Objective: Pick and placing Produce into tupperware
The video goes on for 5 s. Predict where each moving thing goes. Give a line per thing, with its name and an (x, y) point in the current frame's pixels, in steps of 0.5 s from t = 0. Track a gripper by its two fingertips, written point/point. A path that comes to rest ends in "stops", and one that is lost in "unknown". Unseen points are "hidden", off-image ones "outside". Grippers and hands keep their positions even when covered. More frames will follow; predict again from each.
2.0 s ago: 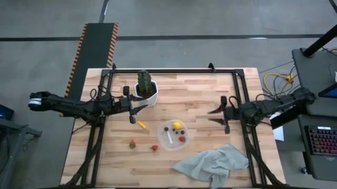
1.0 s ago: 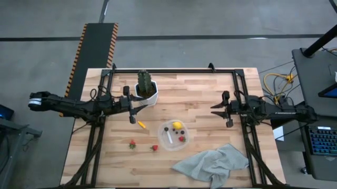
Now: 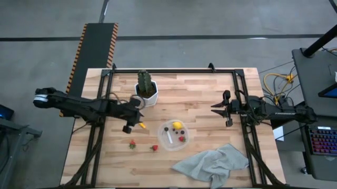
robot's left gripper: (144, 117)/(142, 121) (143, 122)/(141, 126) (142, 124)/(140, 127) (142, 123)/(140, 127) (142, 123)/(140, 127) (141, 125)/(140, 126) (142, 124)/(142, 124) (149, 127)/(149, 127) (165, 132)/(165, 132) (171, 137)/(171, 137) (173, 136)/(173, 136)

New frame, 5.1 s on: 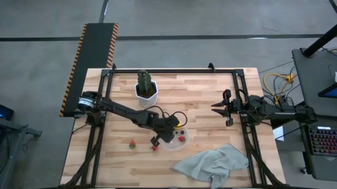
robot's left gripper: (173, 136)/(173, 136) (174, 135)/(173, 136) (174, 134)/(173, 135) (175, 128)/(173, 132) (159, 125)/(159, 130) (148, 134)/(151, 136) (136, 147)/(140, 148) (130, 149)/(134, 150) stops

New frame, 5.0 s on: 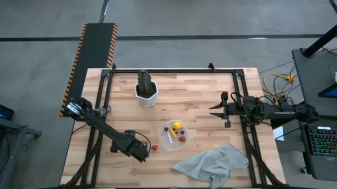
robot's left gripper: (130, 149)/(134, 149) (130, 148)/(133, 149) (131, 148)/(131, 148) (131, 148)/(131, 148) (137, 143)/(137, 143) (148, 131)/(148, 131) (160, 128)/(160, 128) (165, 134)/(165, 134) (164, 136)/(164, 136) stops

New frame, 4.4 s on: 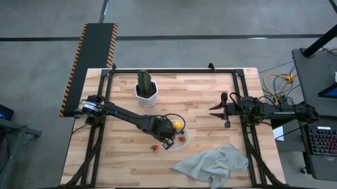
robot's left gripper: (164, 136)/(164, 136) (163, 135)/(165, 138) (161, 139)/(163, 142) (154, 147)/(156, 149) (150, 148)/(152, 151) (149, 149)/(151, 152) (148, 149)/(150, 151) (149, 148)/(151, 150) (149, 148)/(151, 150) (150, 150)/(150, 150) (147, 148)/(147, 148)

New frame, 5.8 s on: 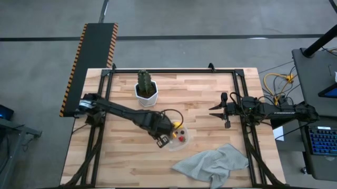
robot's left gripper: (158, 134)/(158, 134) (163, 132)/(163, 132) (165, 132)/(165, 132) (165, 134)/(165, 134) (168, 130)/(170, 134) (177, 115)/(177, 119) (140, 96)/(140, 96) (131, 113)/(131, 113) (132, 107)/(132, 107) (131, 108)/(131, 108) (134, 109)/(134, 109)
robot's right gripper: (209, 113)/(209, 110) (209, 113)/(209, 110) (209, 114)/(209, 110) (209, 114)/(209, 110) (209, 114)/(209, 110) (213, 108)/(212, 104) (216, 106)/(216, 102) (213, 104)/(213, 100) stops

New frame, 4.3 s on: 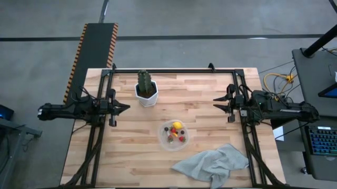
robot's right gripper: (213, 104)/(213, 100) (213, 104)/(213, 101) (211, 107)/(211, 103) (212, 111)/(212, 110) stops

